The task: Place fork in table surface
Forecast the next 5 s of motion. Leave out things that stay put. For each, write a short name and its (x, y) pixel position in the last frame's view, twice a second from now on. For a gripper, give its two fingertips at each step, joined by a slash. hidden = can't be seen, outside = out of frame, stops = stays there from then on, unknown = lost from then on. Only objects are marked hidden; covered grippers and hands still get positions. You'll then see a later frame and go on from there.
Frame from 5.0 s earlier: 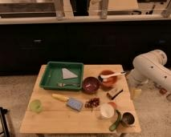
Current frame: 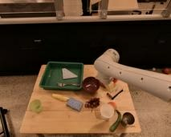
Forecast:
robot's right gripper: (110, 93)/(96, 80) (105, 93)/(91, 80) (109, 92)/(95, 80) (103, 92)/(89, 81) (105, 91)/(90, 81) (100, 90)/(84, 81) (97, 88)/(81, 80) (96, 87)/(80, 80) (96, 86)/(79, 80) (93, 85)/(77, 80) (93, 85)/(76, 80)

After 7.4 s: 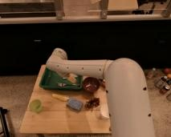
robot's right gripper: (73, 84)/(60, 75) (72, 81)/(59, 71) (71, 81)/(60, 70) (69, 83)/(60, 71) (65, 86)/(59, 73) (65, 88)/(59, 75) (65, 90)/(59, 78) (66, 91)/(59, 79) (66, 91)/(59, 79) (65, 91)/(59, 81) (63, 88)/(61, 85)

